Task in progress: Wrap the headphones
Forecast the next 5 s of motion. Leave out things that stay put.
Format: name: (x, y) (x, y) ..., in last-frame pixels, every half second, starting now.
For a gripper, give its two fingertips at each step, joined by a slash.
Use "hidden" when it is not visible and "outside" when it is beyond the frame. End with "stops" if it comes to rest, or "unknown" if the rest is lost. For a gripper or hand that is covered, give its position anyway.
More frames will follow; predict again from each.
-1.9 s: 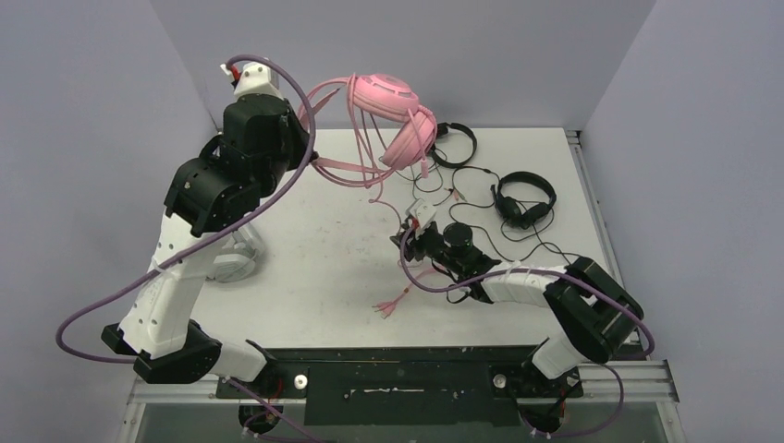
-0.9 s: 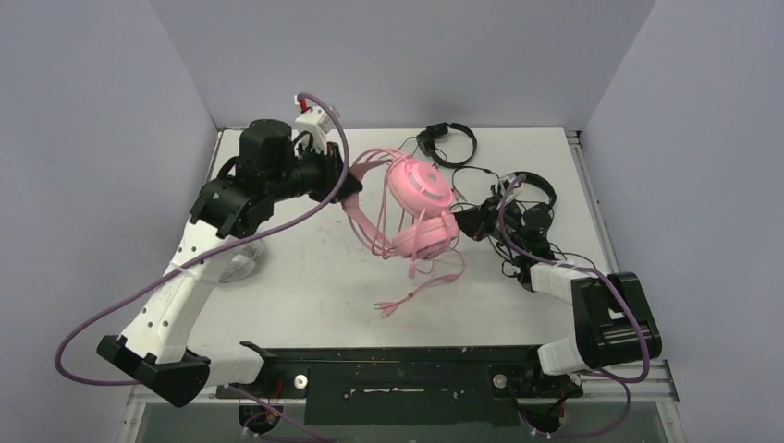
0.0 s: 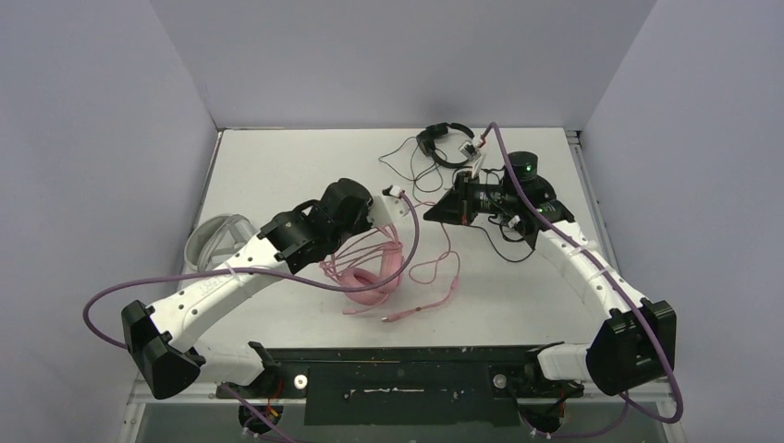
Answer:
pink headphones: (365, 268) (371, 249) (385, 227) (395, 198) (390, 166) (379, 141) (369, 120) (363, 111) (359, 107) (366, 105) (398, 163)
robot's left gripper: (345, 207)/(347, 211) (340, 187)/(342, 190) (341, 179)/(343, 181) (353, 174)/(356, 175) (329, 168)/(332, 167) (315, 147)/(319, 146) (308, 127)/(311, 126) (307, 127)/(310, 125) (307, 126)/(310, 124) (315, 124)/(318, 123) (353, 159)/(356, 159)
robot's right gripper: (425, 216)/(426, 215) (425, 226)/(426, 226) (418, 221)/(418, 222) (404, 218)/(407, 219) (381, 240)/(392, 238) (395, 262)/(417, 242) (394, 269)/(419, 246) (383, 270)/(406, 249) (388, 271)/(402, 259) (424, 236)/(427, 235) (474, 176)/(477, 176)

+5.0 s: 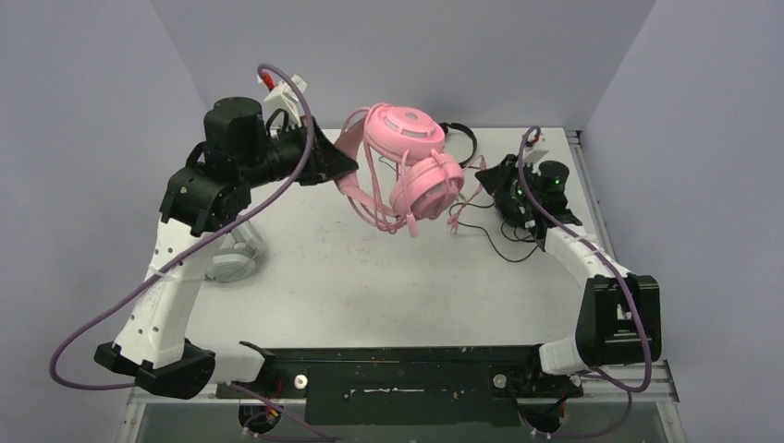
pink headphones: (401, 168) (386, 259) (364, 280) (363, 249) (371, 231) (377, 236) (389, 213) (387, 198) (381, 175) (375, 154) (374, 155)
robot's left gripper: (354, 164)/(357, 163) (351, 220)/(353, 222) (340, 228)/(341, 231) (327, 205)/(329, 207) (324, 197)/(326, 199) (333, 203)/(335, 205) (340, 195)/(343, 196) (343, 201)/(346, 201) (335, 188)/(338, 187) (327, 174)/(330, 173) (325, 178)/(328, 177)
robot's right gripper: (476, 174)/(479, 174) (490, 165)/(492, 165) (473, 175)/(475, 176) (463, 185)/(464, 185) (479, 185)/(481, 185) (489, 161)/(491, 162) (459, 168)/(460, 169) (414, 203)/(416, 204) (406, 238)/(408, 238) (408, 251)/(424, 252) (408, 262)/(421, 285)

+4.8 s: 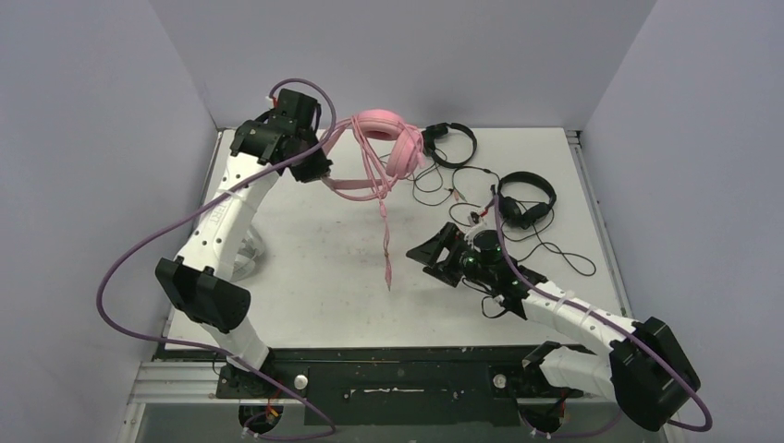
pink headphones: (374, 154) (375, 157) (377, 160) (379, 162) (380, 162) (382, 164) (383, 166) (386, 169) (388, 171) (391, 177) (379, 179)
robot's left gripper: (324, 175)/(327, 174) (326, 184)/(329, 182) (333, 186)/(336, 184) (336, 188)/(338, 186) (339, 189)/(342, 188) (341, 195)/(344, 193) (341, 194)/(344, 192) (346, 194)/(348, 192) (348, 196)/(350, 194) (349, 201)/(352, 199) (329, 199)/(332, 198)
robot's right gripper: (408, 254)/(423, 268) (406, 248)/(408, 279) (382, 252)/(382, 282) (375, 228)/(371, 254) (381, 225)/(377, 242) (382, 221)/(377, 245) (397, 235)/(394, 270) (378, 234)/(379, 271) (371, 238)/(371, 252) (383, 236)/(383, 239) (390, 239)/(389, 243)

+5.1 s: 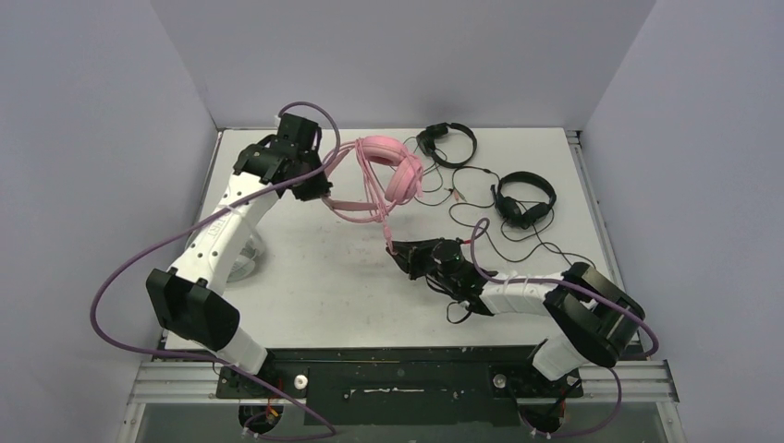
pink headphones: (374, 179) (396, 188) (422, 211) (416, 241) (410, 271) (403, 300) (401, 299) (399, 290) (395, 288) (394, 288) (386, 284)
robot's left gripper: (325, 194)/(328, 193) (348, 193)/(351, 193) (377, 212)/(380, 213) (376, 226)/(379, 228) (370, 253)/(373, 255) (371, 269)/(373, 271) (368, 268)/(370, 270) (364, 257)/(371, 264) (350, 231)/(374, 250) (446, 282)/(447, 283) (451, 300)/(452, 302)
robot's right gripper: (388, 243)/(388, 246) (410, 221)/(409, 224) (411, 204)/(412, 207) (415, 212)/(417, 212) (421, 258)/(423, 258) (424, 265)/(429, 267) (431, 254)/(440, 258) (437, 232)/(463, 238) (451, 233)/(483, 237) (485, 215)/(523, 222) (515, 213)/(555, 225)

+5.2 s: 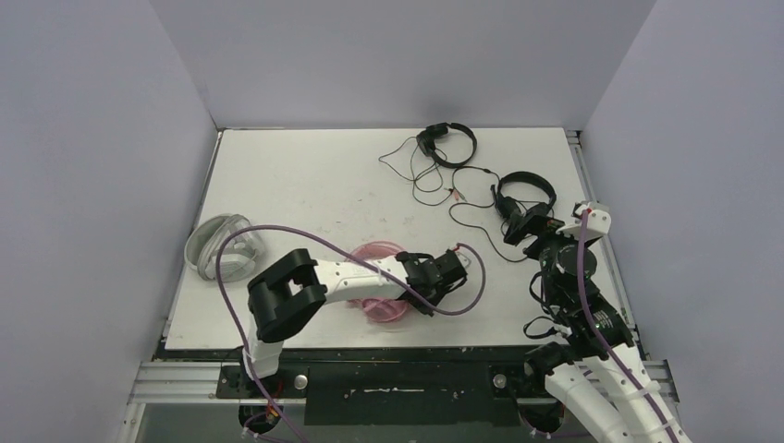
pink headphones: (380, 281) (327, 251) (324, 247) (320, 243) (312, 240) (297, 237) (275, 232) stops
grey-white headphones: (227, 247) (227, 247) (227, 247) (227, 247) (226, 248) (219, 250) (205, 256) stops
robot's left gripper: (423, 307)/(424, 308) (336, 290)/(337, 290) (323, 272)/(324, 272) (352, 245)/(376, 257) (368, 240)/(380, 258) (328, 233)/(340, 250) (318, 212)/(333, 227) (291, 197)/(331, 198) (318, 213)/(353, 210) (327, 212)/(360, 213) (329, 212)/(362, 214)
robot's right gripper: (514, 213)/(554, 225) (509, 211)/(548, 222) (509, 211)/(549, 222) (511, 208)/(551, 219) (508, 207)/(549, 217) (503, 198)/(545, 207) (499, 198)/(540, 205) (487, 198)/(525, 209) (500, 181)/(534, 191) (490, 184)/(513, 189) (503, 187)/(508, 188)

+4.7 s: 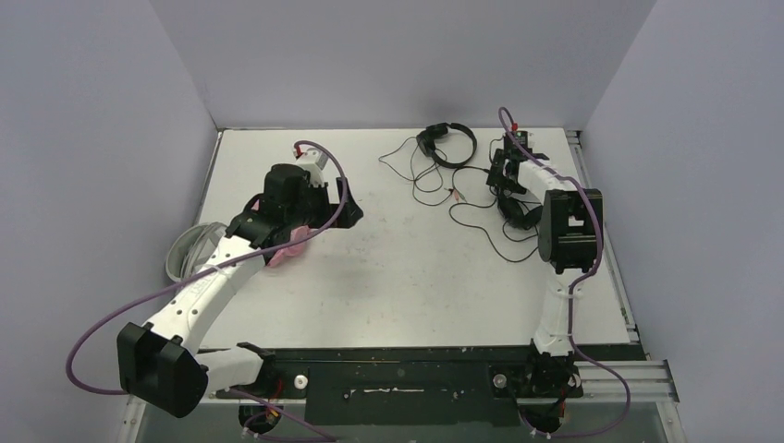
black headset with microphone: (523, 202) (530, 198) (487, 225) (443, 251) (403, 275) stops
robot's left gripper: (329, 211)/(362, 213) (328, 212)/(361, 214) (327, 213)/(360, 213) (311, 227)/(345, 223) (319, 242)/(351, 239) (344, 255)/(376, 258) (345, 257)/(378, 261) (348, 263)/(380, 267) (365, 258)/(394, 264) (370, 256)/(390, 263) (370, 256)/(377, 258)
robot's right gripper: (495, 186)/(512, 191) (509, 186)/(514, 187) (463, 176)/(469, 175) (391, 287)/(396, 283) (378, 298)/(396, 275) (410, 264)/(446, 253) (415, 264)/(440, 255) (421, 268)/(435, 263) stops

